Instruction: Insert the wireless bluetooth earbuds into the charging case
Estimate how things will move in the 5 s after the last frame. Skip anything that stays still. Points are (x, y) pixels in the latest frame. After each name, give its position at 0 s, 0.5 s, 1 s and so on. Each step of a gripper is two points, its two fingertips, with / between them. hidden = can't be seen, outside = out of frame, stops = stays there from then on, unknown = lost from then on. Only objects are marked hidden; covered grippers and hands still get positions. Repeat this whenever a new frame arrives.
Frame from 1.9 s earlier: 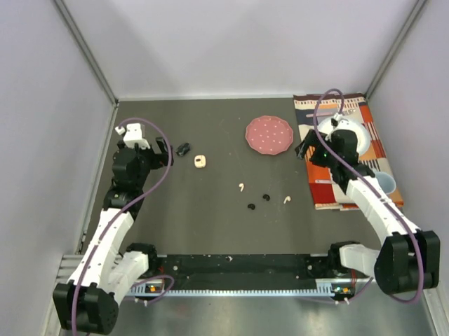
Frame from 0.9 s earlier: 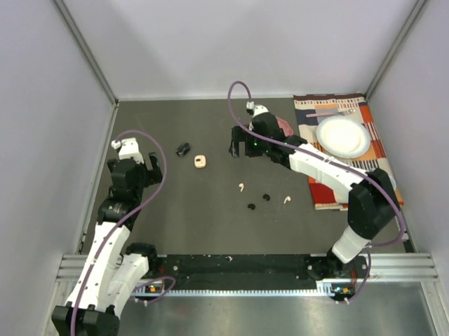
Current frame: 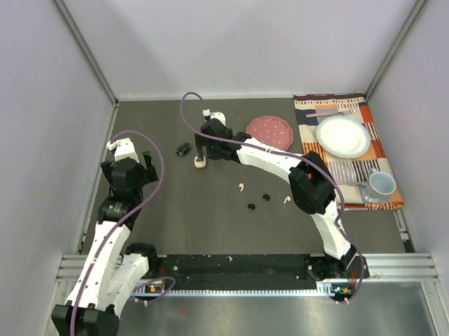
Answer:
cream earbud charging case: (200, 162) (200, 162) (200, 162) hidden hidden hidden hidden (208, 167) (210, 168) (215, 169) (217, 170)
robot's left gripper: (121, 173)/(147, 167) (120, 173)/(146, 167) (121, 174)/(146, 167) (121, 174)/(147, 167) (122, 173)/(148, 167) (123, 173)/(148, 167) (123, 173)/(149, 167) (129, 173)/(154, 168) (168, 165)/(189, 167) (197, 165)/(206, 170) (202, 168)/(211, 169)
robot's right gripper: (200, 157)/(220, 153) (197, 163)/(215, 160) (190, 164)/(206, 162) (190, 167)/(206, 164) (189, 168)/(202, 163) (191, 168)/(199, 165) (198, 174)/(206, 170) (205, 171)/(213, 167) (210, 174)/(216, 168) (216, 175)/(222, 167) (216, 176)/(222, 168)

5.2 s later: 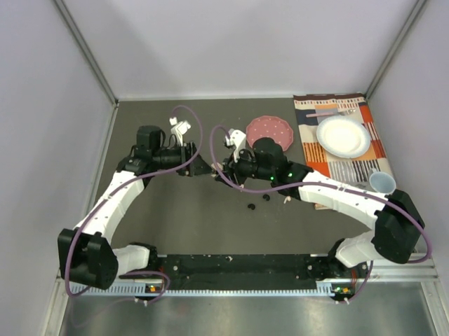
cream earbud charging case: (217, 170) (214, 171) (209, 166) (216, 159) (236, 165) (236, 163) (230, 164) (229, 166) (229, 166) (228, 163) (230, 162)
robot's left gripper: (207, 170)/(215, 171) (213, 172)/(216, 173) (207, 168)/(210, 168) (209, 149)/(212, 152) (234, 163)/(237, 167) (233, 161)/(236, 166) (228, 163)/(231, 168) (227, 164)/(230, 169) (227, 164)/(230, 168) (227, 162)/(230, 166) (230, 160)/(234, 166)
robot's right gripper: (215, 177)/(221, 169) (214, 179)/(219, 171) (211, 178)/(224, 164) (238, 145)/(251, 149) (248, 154)/(254, 168) (254, 153)/(256, 170) (238, 156)/(240, 173) (232, 156)/(232, 171) (230, 159)/(229, 169) (230, 158)/(229, 166) (231, 158)/(233, 164)

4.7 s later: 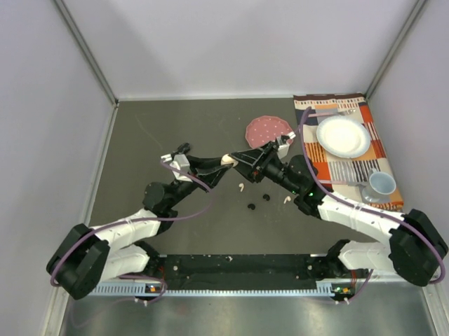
cream earbud charging case: (229, 160) (230, 163) (229, 163) (229, 163) (232, 168) (233, 171) (230, 173) (233, 174) stops
robot's left gripper: (228, 159)/(231, 164) (231, 160)/(236, 167) (232, 161)/(235, 166) (232, 160)/(235, 165) (233, 166)/(236, 170) (236, 172)/(238, 177) (231, 172)/(233, 178) (235, 173)/(237, 179) (238, 175)/(240, 181) (239, 176)/(240, 183) (241, 182)/(242, 188)
robot's right gripper: (230, 155)/(231, 162) (231, 158)/(233, 164) (231, 157)/(232, 163) (230, 156)/(232, 162) (231, 158)/(234, 168) (251, 155)/(266, 152) (245, 181)/(261, 171) (241, 181)/(254, 169) (240, 178)/(253, 168) (240, 177)/(254, 168) (241, 171)/(256, 163)

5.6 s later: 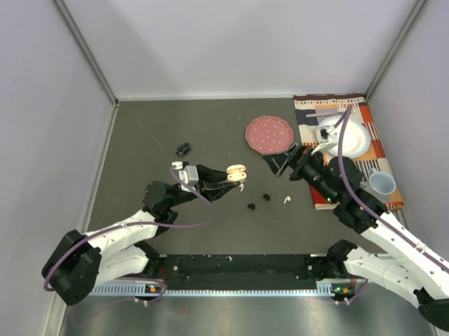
cream earbud charging case: (236, 173) (226, 167) (205, 159) (192, 163) (186, 165) (185, 165) (187, 165) (184, 163) stops
robot's left gripper: (238, 175)/(240, 182) (231, 171)/(233, 178) (207, 161)/(212, 166) (191, 164)/(196, 167) (188, 166)/(193, 170) (187, 167)/(192, 171) (188, 167)/(193, 171) (186, 165)/(191, 169) stops
robot's right gripper: (264, 154)/(282, 155) (281, 158)/(302, 167) (270, 174)/(289, 180) (253, 183)/(272, 186) (238, 179)/(254, 180) (236, 181)/(248, 181) (236, 183)/(246, 183) stops

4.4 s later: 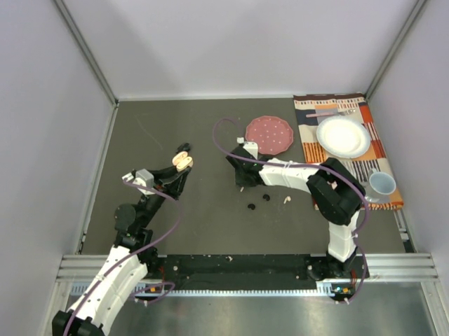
cream earbud charging case: (182, 161) (182, 161) (182, 161) (182, 161) (185, 161) (192, 163) (202, 166) (210, 168) (212, 169) stops
white earbud: (241, 187) (241, 187) (241, 187) (241, 187) hidden hidden hidden (237, 156) (227, 162) (220, 166) (218, 166)
robot's left gripper: (185, 163)/(190, 166) (185, 163)/(189, 166) (185, 163)/(189, 166) (185, 163)/(189, 166) (187, 163)/(191, 166) (195, 166)/(199, 169) (204, 167)/(207, 171) (212, 171)/(215, 176) (216, 173)/(218, 178) stops
robot's right gripper: (239, 183)/(245, 183) (238, 183)/(245, 183) (239, 184)/(244, 184) (240, 184)/(243, 184) (240, 177)/(242, 177) (245, 164)/(248, 163) (248, 149)/(251, 149) (234, 155)/(237, 153) (220, 165)/(222, 162) (219, 165)/(221, 163) (216, 165)/(219, 163)

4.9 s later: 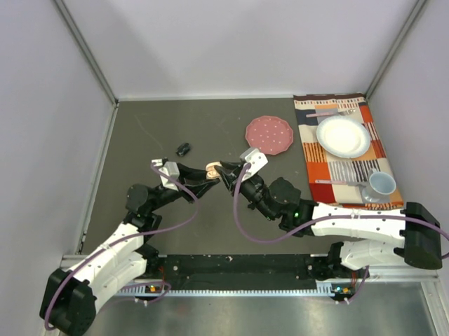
cream earbud charging case: (214, 170) (213, 170) (213, 170) (213, 171) (213, 171) (213, 171) (212, 169) (210, 168) (206, 169) stops
white earbud: (218, 167) (218, 166) (218, 166) (218, 167) (217, 169) (216, 171) (216, 171) (214, 170) (211, 171) stops
robot's left gripper: (217, 173)/(219, 178) (216, 173)/(218, 178) (215, 172)/(218, 177) (215, 173)/(218, 178) (215, 174)/(218, 179) (214, 173)/(217, 178) (213, 171)/(216, 176) (211, 170)/(214, 175) (209, 171)/(212, 177) stops
robot's right gripper: (217, 165)/(219, 162) (217, 164)/(220, 162) (218, 164)/(220, 162) (218, 165)/(220, 163) (217, 168)/(219, 165) (217, 170)/(219, 167) (211, 175)/(225, 161) (232, 157)/(257, 143) (262, 157)/(283, 162) (278, 176)/(299, 187) (288, 175)/(307, 191)

